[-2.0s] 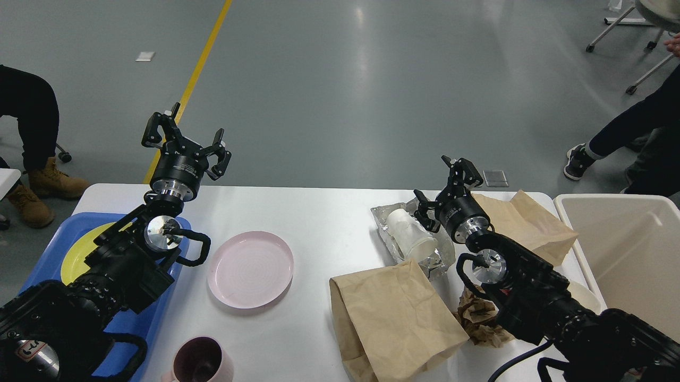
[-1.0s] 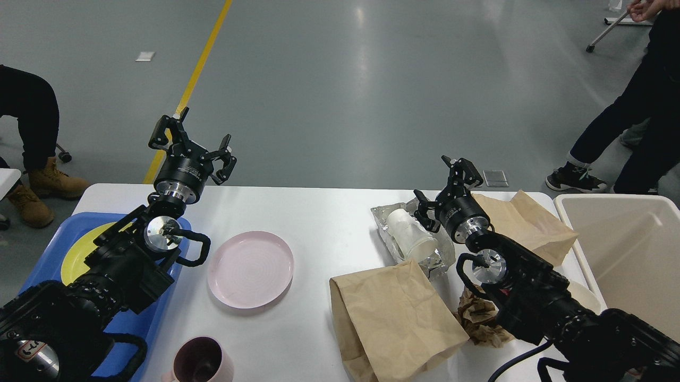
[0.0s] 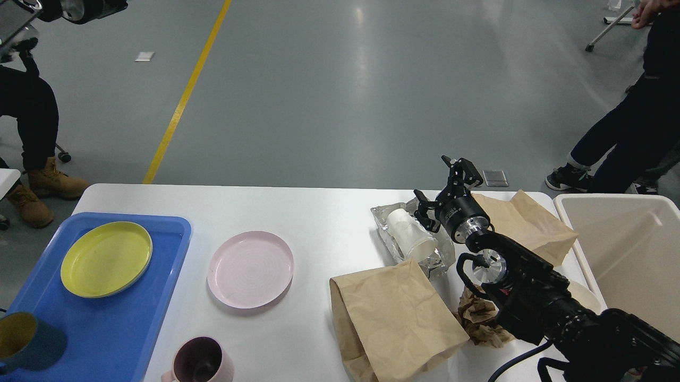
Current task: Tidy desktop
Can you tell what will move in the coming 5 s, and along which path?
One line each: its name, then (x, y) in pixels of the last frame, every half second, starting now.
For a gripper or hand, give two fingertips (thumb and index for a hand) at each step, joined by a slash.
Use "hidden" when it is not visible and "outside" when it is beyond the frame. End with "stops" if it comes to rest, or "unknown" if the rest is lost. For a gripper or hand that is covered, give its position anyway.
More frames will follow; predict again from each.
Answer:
robot's left gripper: outside (223, 61)/(181, 82) (219, 96)/(163, 108) (226, 185)/(156, 181) (204, 191)/(132, 185) (183, 235)/(119, 235) (184, 284)/(128, 280) (216, 333)/(165, 326) (198, 341)/(150, 326) (189, 347)/(141, 335) (195, 351)/(148, 339)

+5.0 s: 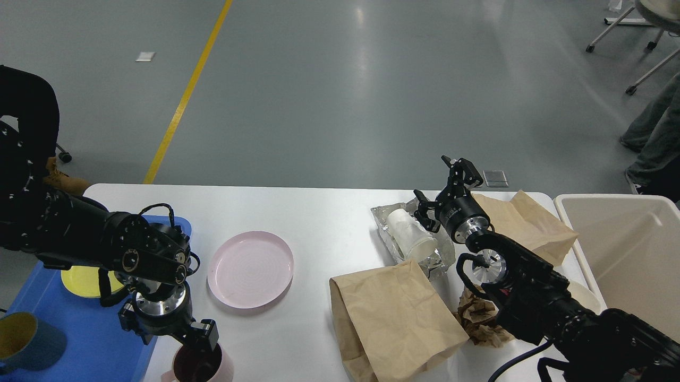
pink mug: (201, 364) (202, 365) (193, 372) (174, 381) (185, 381) (189, 381) stops
robot's left gripper: (194, 351)/(147, 338) (206, 354)/(163, 341) (186, 365)/(165, 357) (175, 381)/(151, 372) (192, 367)/(149, 353) (195, 347)/(151, 335) (192, 283)/(144, 273) (191, 227)/(137, 221) (188, 216)/(133, 211) (186, 217)/(131, 213) (174, 217)/(117, 213)

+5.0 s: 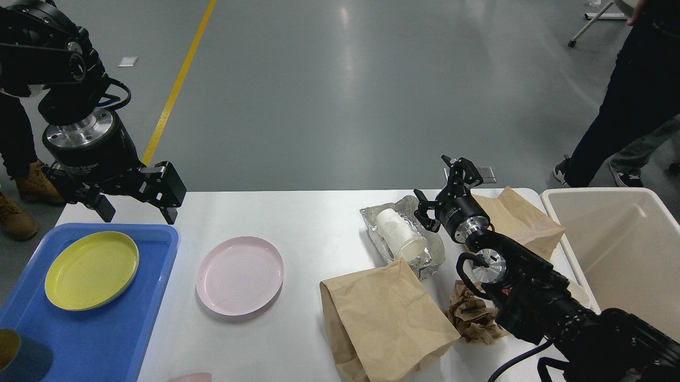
pink mug: (191, 381) (191, 381) (191, 381) (191, 381) (191, 381) (191, 381) (191, 381) (182, 371) (168, 363) stops
human hand: outside outside outside outside outside (381, 135)/(372, 147) (267, 308)/(247, 327) (222, 350)/(197, 367) (257, 294)/(230, 315) (362, 106)/(355, 115) outside
robot's left gripper: (172, 217)/(115, 214) (165, 212)/(108, 209) (167, 208)/(110, 206) (163, 198)/(104, 197) (158, 227)/(99, 223) (151, 260)/(90, 267) (150, 277)/(88, 290) (160, 244)/(100, 247) (157, 227)/(96, 230) (137, 245)/(75, 242) (142, 322)/(81, 320)

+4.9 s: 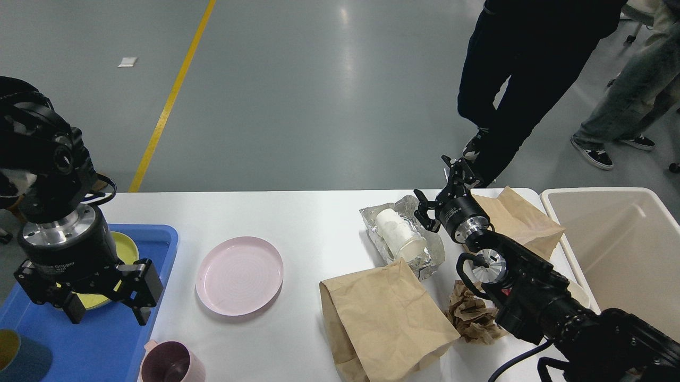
robot's left gripper: (141, 316)/(80, 314) (132, 346)/(72, 348) (119, 349)/(60, 349) (128, 362)/(72, 363) (146, 359)/(92, 363) (131, 355)/(76, 366) (157, 361)/(105, 371) (154, 368)/(103, 376) (162, 365)/(114, 372) (160, 372)/(132, 376) (145, 378)/(137, 378)

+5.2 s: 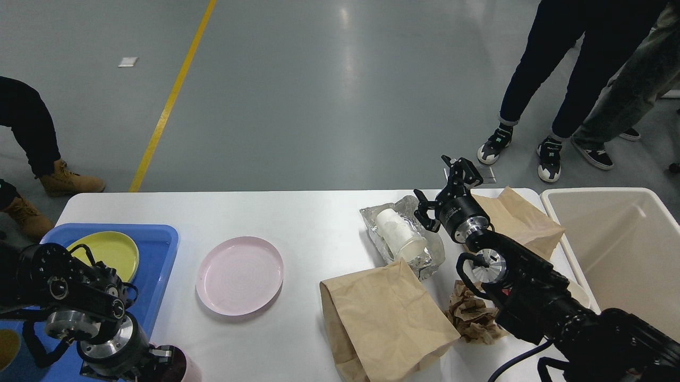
pink mug: (169, 369) (170, 369) (171, 369) (159, 341) (124, 309) (79, 285) (56, 308) (78, 326) (94, 342) (96, 343) (90, 348)
robot's left gripper: (142, 379)/(142, 379) outside outside (140, 356)/(140, 356) (99, 305)/(99, 305) (45, 287)/(45, 287) (18, 313)/(18, 313) (48, 332)/(48, 332) (65, 349)/(65, 349) (74, 347)/(64, 349) (84, 335)/(38, 346)

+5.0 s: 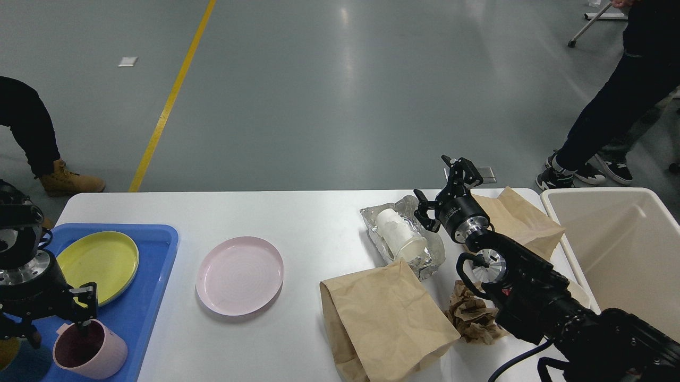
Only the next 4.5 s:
robot's left gripper: (84, 334)/(37, 345) (54, 229)/outside (98, 155)/(33, 159) (185, 210)/(136, 216) (209, 271)/(167, 285) (208, 283)/(169, 305) (219, 299)/(181, 322) (214, 274)/(178, 297) (212, 282)/(181, 304) (211, 297)/(194, 308)

